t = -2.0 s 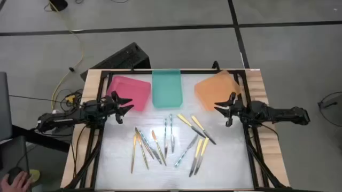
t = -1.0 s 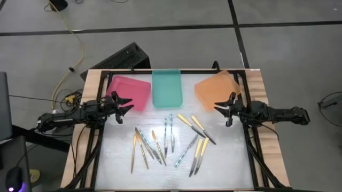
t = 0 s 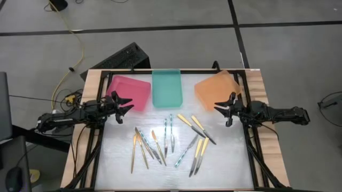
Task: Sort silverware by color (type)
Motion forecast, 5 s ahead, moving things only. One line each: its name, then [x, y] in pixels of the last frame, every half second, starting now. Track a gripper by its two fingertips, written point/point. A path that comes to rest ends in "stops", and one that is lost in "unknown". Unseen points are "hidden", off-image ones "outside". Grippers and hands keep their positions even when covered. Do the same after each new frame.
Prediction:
robot's left gripper: [133, 100]/[134, 105] [133, 101]/[134, 105] [132, 99]/[133, 101] [127, 91]/[126, 92] [113, 80]/[110, 82] [127, 78]/[126, 80] [127, 78]/[126, 80] [128, 78]/[127, 81] stops
robot's right gripper: [214, 107]/[214, 103] [214, 107]/[214, 103] [214, 106]/[214, 103] [216, 104]/[215, 102] [221, 95]/[221, 93] [204, 97]/[206, 94] [199, 117]/[201, 114] [198, 126]/[200, 123] [196, 124]/[200, 119] [196, 125]/[200, 120] [198, 123]/[199, 122]

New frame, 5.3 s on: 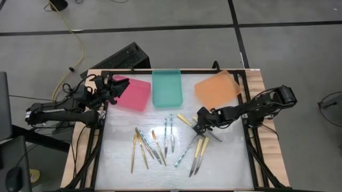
yellow-handled knife: [207, 129] [209, 114] [211, 98] [213, 86] [215, 87] [215, 91] stops
robot's right gripper: [197, 122]/[198, 121] [196, 111]/[197, 111] [200, 91]/[201, 90] [205, 78]/[207, 77] [206, 84]/[207, 82] [206, 91]/[206, 90] [206, 95]/[207, 92] [206, 94]/[206, 91] [206, 90]/[206, 87] stops

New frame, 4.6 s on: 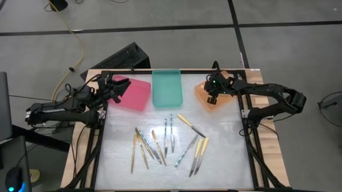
robot's left gripper: [129, 79]/[130, 81] [130, 81]/[131, 83] [130, 81]/[131, 84] [131, 82]/[131, 84] [131, 82]/[131, 84] [132, 84]/[133, 86] [134, 90]/[135, 93] [135, 92]/[136, 95] stops
robot's right gripper: [207, 90]/[208, 88] [207, 91]/[208, 88] [206, 92]/[207, 89] [201, 92]/[204, 85] [184, 100]/[186, 93] [183, 122]/[184, 112] [177, 150]/[173, 140] [180, 166]/[174, 158] [183, 166]/[177, 159] [181, 161]/[180, 159] [180, 160]/[179, 159]

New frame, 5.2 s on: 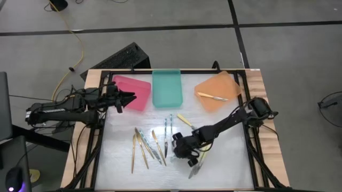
teal patterned knife: [188, 153] [179, 124] [169, 96] [164, 84] [165, 84] [168, 86] [171, 88] [173, 90] stops
robot's left gripper: [135, 93]/[136, 96] [135, 93]/[136, 96] [135, 93]/[136, 96] [134, 92]/[136, 95] [133, 90]/[135, 92] [133, 89]/[134, 90] [132, 88]/[134, 89] [132, 88]/[134, 89] [132, 90]/[134, 92] [134, 95]/[136, 99] [138, 106]/[140, 109]
robot's right gripper: [177, 156]/[176, 155] [164, 123]/[164, 122] [162, 85]/[162, 84] [155, 71]/[156, 71] [158, 76]/[158, 76] [161, 77]/[161, 76] [165, 80]/[166, 80] [165, 82]/[166, 81] [164, 84]/[166, 83] [162, 81]/[165, 77] [168, 65]/[171, 60]

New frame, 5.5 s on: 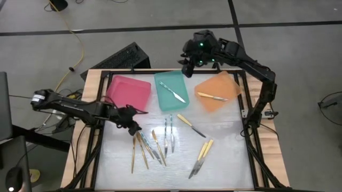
gold knife: [134, 153] [134, 153] [134, 153] [134, 153] [134, 153] [134, 153] [134, 153] [134, 153] [138, 147] [145, 136] [144, 118]
robot's left gripper: [139, 126]/[142, 129] [134, 139]/[137, 141] [129, 143]/[132, 146] [132, 149]/[137, 152] [134, 157]/[140, 157] [131, 160]/[137, 160] [129, 158]/[135, 159] [133, 158]/[134, 158] [139, 157]/[139, 157] [146, 145]/[146, 145] [146, 121]/[146, 121]
robot's right gripper: [178, 62]/[181, 57] [179, 63]/[181, 57] [178, 63]/[181, 57] [179, 65]/[182, 59] [181, 66]/[184, 61] [182, 67]/[184, 61] [182, 67]/[184, 61] [182, 67]/[184, 61] [181, 67]/[183, 61] [179, 72]/[179, 68] [172, 83]/[171, 79]

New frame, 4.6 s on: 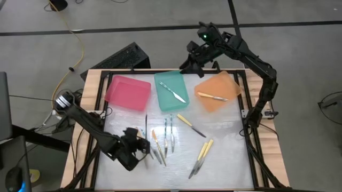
gold knife: [146, 134] [143, 114] [146, 111] [153, 107] [155, 104] [157, 101] [157, 100] [154, 95] [148, 84] [141, 80] [134, 84]
robot's left gripper: [147, 140]/[147, 140] [145, 119]/[145, 119] [148, 116]/[148, 116] [155, 113]/[155, 113] [156, 111]/[156, 111] [159, 109]/[159, 109] [158, 107]/[158, 107] [156, 106]/[158, 108] [144, 98]/[147, 100] [124, 81]/[126, 84] [110, 72]/[112, 75]
robot's right gripper: [180, 74]/[180, 70] [168, 85]/[167, 81] [157, 101]/[154, 96] [157, 105]/[153, 100] [157, 106]/[154, 102] [152, 113]/[150, 109] [152, 105]/[152, 104] [151, 92]/[151, 92] [150, 76]/[150, 76] [133, 78]/[133, 77] [130, 85]/[130, 85]

